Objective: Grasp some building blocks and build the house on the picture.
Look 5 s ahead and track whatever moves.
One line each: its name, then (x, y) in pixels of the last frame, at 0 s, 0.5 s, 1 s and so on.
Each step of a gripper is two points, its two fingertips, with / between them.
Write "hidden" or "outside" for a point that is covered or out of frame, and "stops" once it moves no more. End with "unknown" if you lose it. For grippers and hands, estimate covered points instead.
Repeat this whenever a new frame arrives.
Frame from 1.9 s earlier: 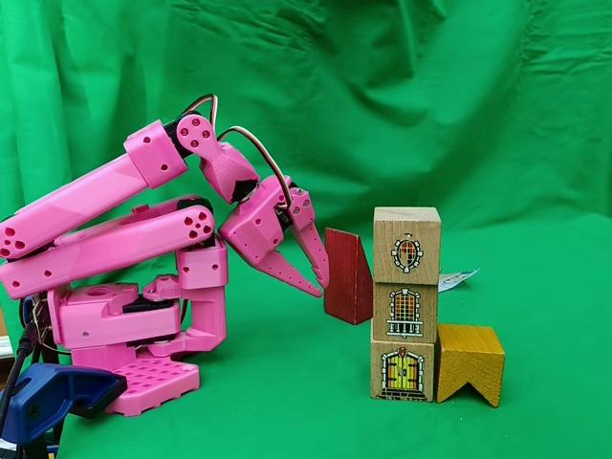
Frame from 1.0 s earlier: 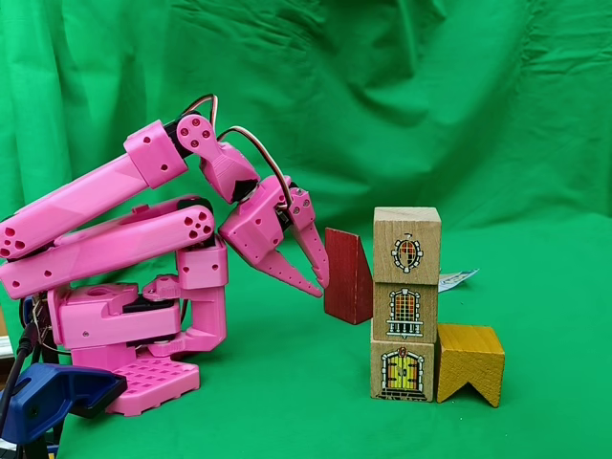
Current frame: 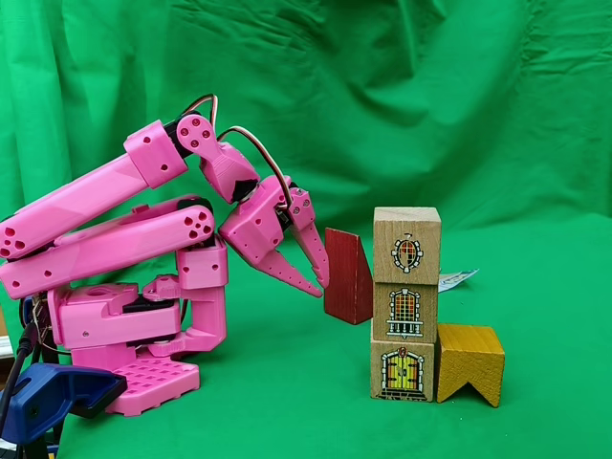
pink robot gripper: (319, 294)/(325, 286) (314, 276)/(319, 269) (324, 241)/(328, 233) (357, 218)/(354, 215) (363, 195)/(359, 193) (369, 172)/(364, 171) (368, 175)/(361, 175) (365, 185)/(355, 186) (361, 195)/(349, 197) (366, 191)/(337, 196) (370, 192)/(329, 200)

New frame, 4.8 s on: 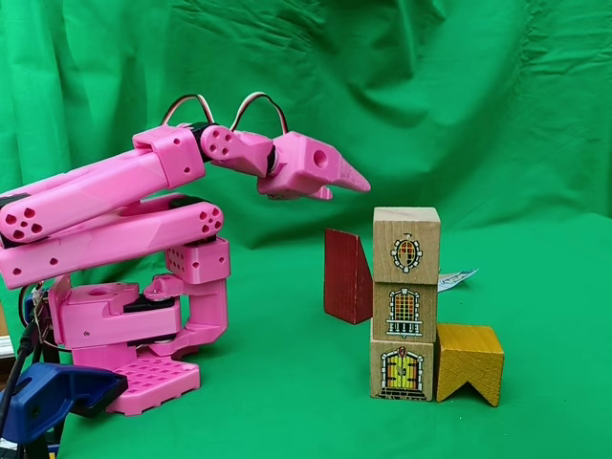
pink robot gripper: (368, 188)/(330, 196) (372, 198)/(328, 205) (376, 208)/(326, 214) (378, 220)/(324, 225) (375, 239)/(320, 239) (372, 258)/(316, 253) stops

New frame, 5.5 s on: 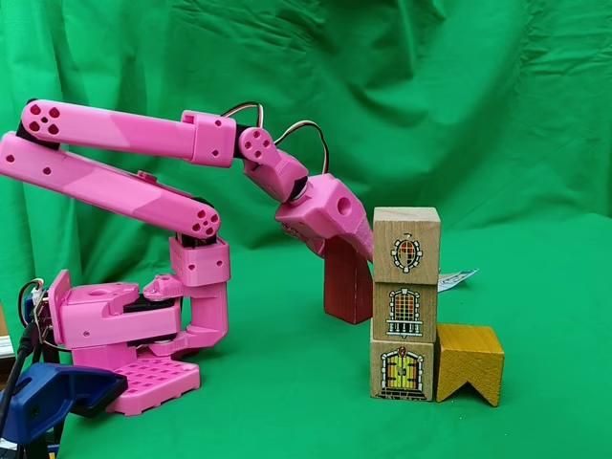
red wooden wedge block: (347, 278) (347, 278) (353, 280) (359, 280) (364, 271) (368, 262) (381, 247) (415, 215) (468, 195) (510, 193) (523, 203)
pink robot gripper: (379, 264)/(323, 256) (377, 267)/(323, 258) (377, 267)/(329, 258) (378, 265)/(335, 257) (382, 254)/(339, 249) (386, 244)/(344, 242) (396, 223)/(354, 225) (426, 189)/(380, 192) (478, 168)/(428, 173) (520, 163)/(470, 168) (533, 171)/(484, 176)

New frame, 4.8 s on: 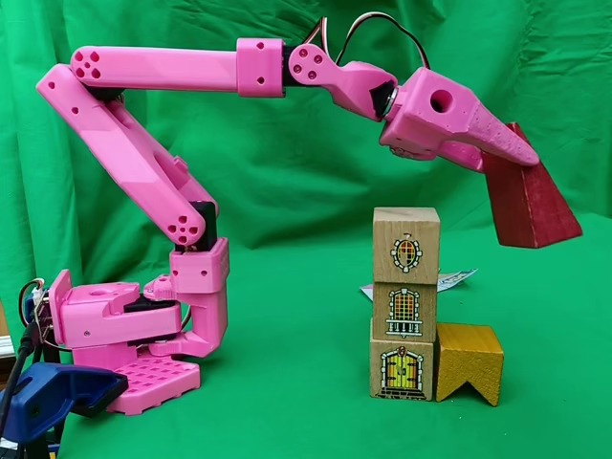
red wooden wedge block: (528, 194) (515, 217) (503, 241) (490, 261) (480, 268) (491, 245) (496, 235) (496, 234) (486, 249) (477, 265) (470, 281)
pink robot gripper: (536, 162)/(487, 168) (527, 186)/(480, 187) (517, 211)/(473, 207) (507, 232)/(466, 223) (497, 240)/(458, 230) (507, 216)/(466, 209) (510, 208)/(477, 196) (509, 210)/(478, 195) (500, 226)/(471, 209) (492, 243)/(463, 224) (484, 260)/(457, 238)

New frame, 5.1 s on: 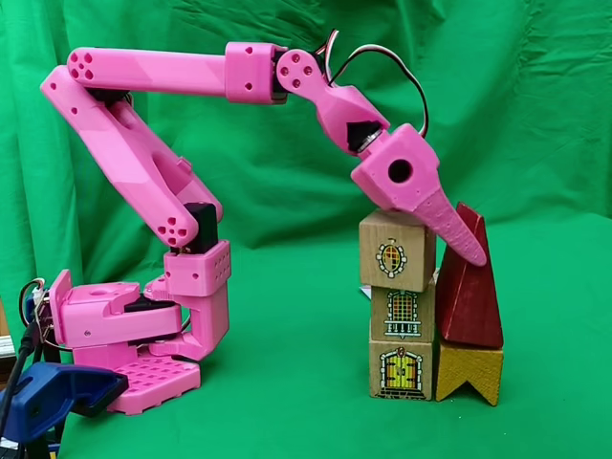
pink robot gripper: (483, 263)/(456, 241) (483, 263)/(456, 241) (483, 261)/(444, 230) (470, 215)/(433, 192) (457, 168)/(423, 154) (444, 179)/(419, 162) (431, 224)/(421, 199) (428, 243)/(418, 215) (428, 255)/(414, 225) (427, 258)/(411, 228) (427, 225)/(409, 200)

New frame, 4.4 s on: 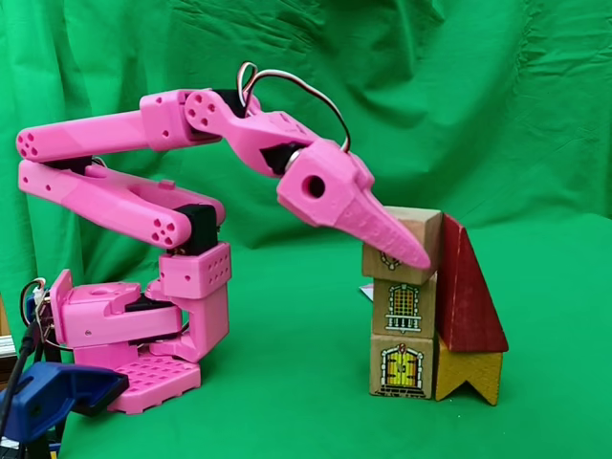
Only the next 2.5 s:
pink robot gripper: (427, 265)/(411, 233) (427, 232)/(410, 206) (427, 199)/(408, 178) (426, 164)/(393, 152) (410, 165)/(370, 154) (389, 180)/(352, 166)

